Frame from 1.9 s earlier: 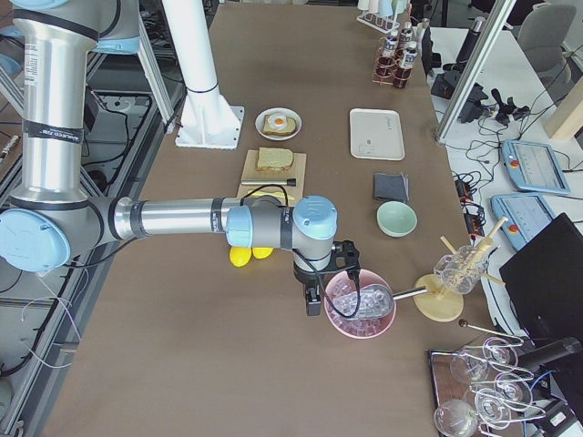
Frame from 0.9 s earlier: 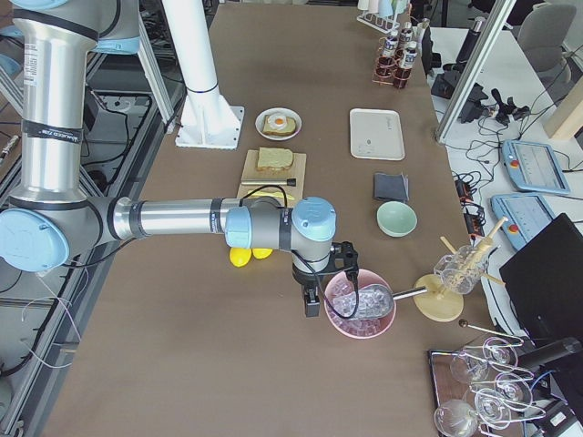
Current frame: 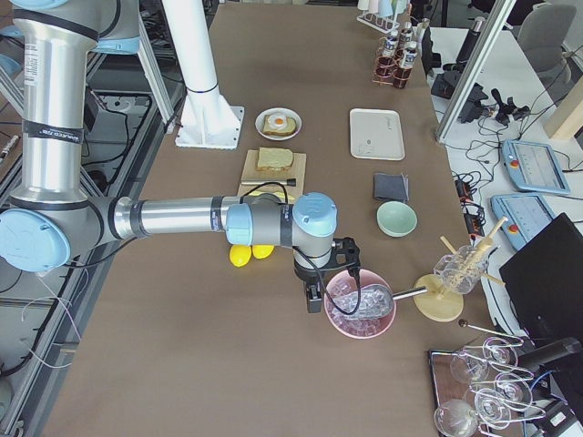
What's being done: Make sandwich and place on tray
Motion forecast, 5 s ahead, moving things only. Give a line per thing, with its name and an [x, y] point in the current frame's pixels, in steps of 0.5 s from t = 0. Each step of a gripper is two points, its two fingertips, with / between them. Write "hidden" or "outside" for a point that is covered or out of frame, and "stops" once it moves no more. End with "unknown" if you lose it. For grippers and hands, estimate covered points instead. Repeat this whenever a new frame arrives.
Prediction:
robot's right gripper: [306, 276]/[311, 308] [319, 246]/[328, 276] [327, 202]/[333, 229] [316, 177]/[318, 202] [296, 167]/[296, 188] [279, 154]/[279, 173] [278, 157]/[278, 170] [283, 158]/[283, 169] [284, 160]/[284, 170] [285, 162]/[285, 167] [289, 156]/[289, 157]

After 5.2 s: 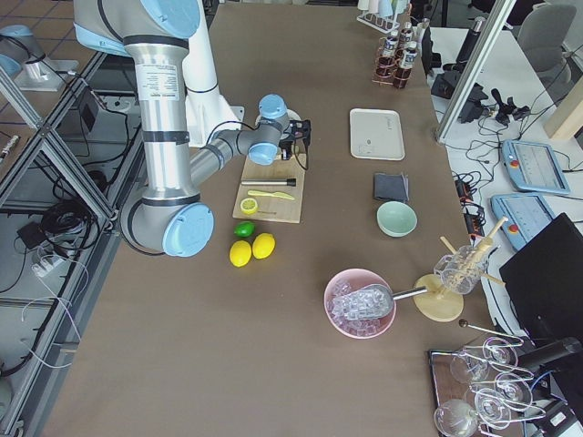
plain bread slice: [281, 149] [282, 127] [282, 110] [277, 109] [277, 114] [278, 118] [278, 120] hidden hidden hidden [278, 120]
robot's right gripper: [290, 150]/[290, 151] [293, 122]/[293, 123] [285, 107]/[285, 108] [286, 115]/[285, 116] [285, 121]/[284, 121] [283, 123]/[283, 124] [285, 122]/[285, 127] [295, 115]/[294, 133] [320, 132]/[321, 150] [340, 170]/[347, 189] [339, 223]/[349, 246]

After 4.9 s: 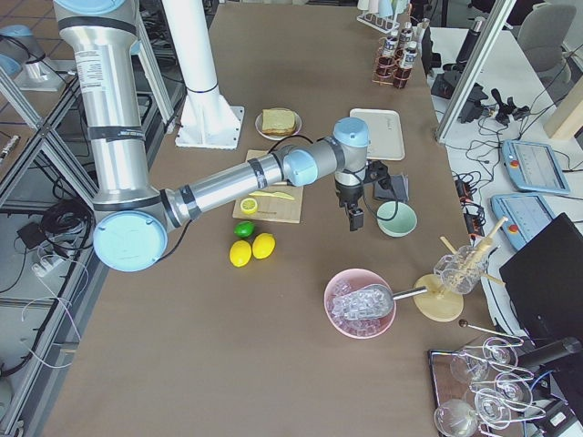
robot's left gripper: outside outside outside outside outside outside outside outside outside outside [343, 13]/[340, 19]
robot's right gripper: [342, 209]/[352, 231] [317, 261]/[322, 289] [306, 279]/[308, 308] [305, 281]/[306, 311] [304, 282]/[304, 312] [304, 282]/[305, 312] [304, 282]/[304, 312] [303, 284]/[303, 314] [304, 282]/[305, 312] [310, 269]/[312, 299] [308, 268]/[311, 298]

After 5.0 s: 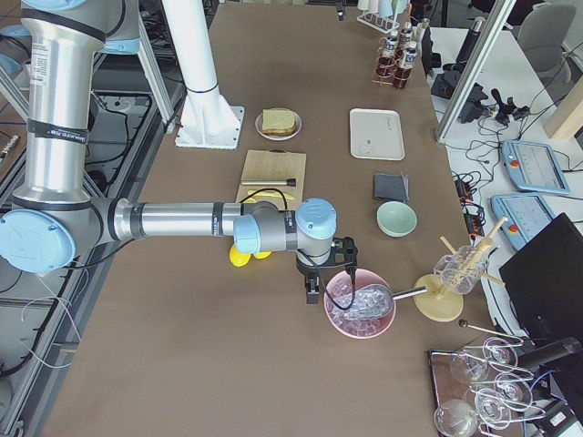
plain bread slice: [278, 120] [278, 120] [278, 120] [278, 120] [278, 120] [278, 120] [278, 120] [278, 120] [290, 119] [311, 116] [332, 113]
round white plate: [278, 124] [278, 124] [278, 124] [278, 124] [278, 124] [278, 124] [278, 124] [278, 124] [290, 122] [311, 119] [332, 117]
bread slice with fried egg: [279, 125] [279, 125] [279, 125] [279, 125] [279, 125] [279, 125] [279, 125] [279, 125] [291, 123] [312, 120] [332, 118]
robot's left gripper: [343, 16]/[340, 21] [334, 50]/[333, 54] [316, 82]/[316, 86] [298, 98]/[296, 102] [285, 109]/[283, 111] [285, 108]/[283, 110] [284, 111]/[282, 113] [281, 113]/[280, 114] [281, 115]/[280, 115] [292, 108]/[292, 109] [323, 102]/[322, 102]

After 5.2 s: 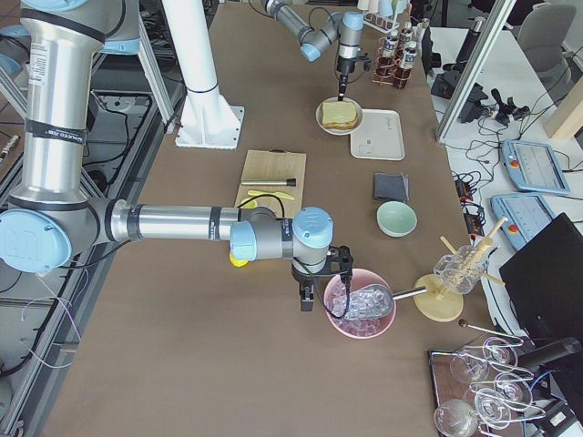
plain bread slice: [339, 112] [364, 114] [375, 117] [375, 121] [375, 126] stops
round white plate: [339, 116] [364, 117] [375, 120] [375, 125] [375, 130] stops
bread slice with fried egg: [340, 117] [364, 118] [376, 122] [376, 126] [376, 130] stops
robot's left gripper: [337, 103]/[337, 103] [368, 103]/[368, 103] [375, 110]/[375, 110] [375, 111]/[375, 114] [375, 99]/[375, 106] [353, 68]/[352, 74] [344, 31]/[341, 37] outside/[336, 5] outside outside outside
robot's right gripper: [304, 274]/[305, 305] [303, 276]/[304, 306] [303, 276]/[304, 306] [303, 276]/[304, 306] [302, 277]/[303, 307] [302, 277]/[303, 308] [301, 279]/[302, 310] [300, 284]/[299, 315] stops

